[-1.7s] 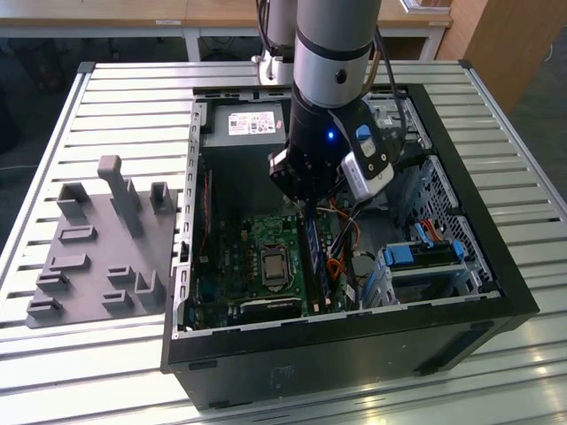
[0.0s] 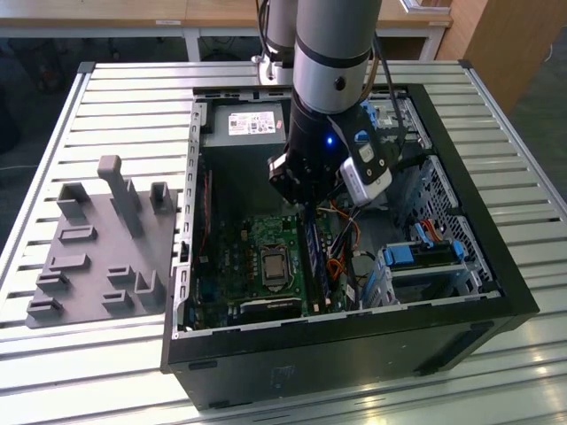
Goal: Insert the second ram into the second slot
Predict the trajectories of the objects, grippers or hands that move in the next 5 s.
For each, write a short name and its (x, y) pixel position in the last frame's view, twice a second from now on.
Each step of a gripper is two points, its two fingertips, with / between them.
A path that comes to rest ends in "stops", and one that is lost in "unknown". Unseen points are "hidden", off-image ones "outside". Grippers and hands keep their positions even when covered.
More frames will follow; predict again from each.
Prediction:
black robot gripper: (308, 236)/(315, 235) (308, 237)/(315, 236) (307, 238)/(315, 237) (307, 240)/(315, 239) (307, 240)/(315, 240) (307, 241)/(315, 240) (307, 243)/(315, 242) (307, 244)/(314, 243) stops

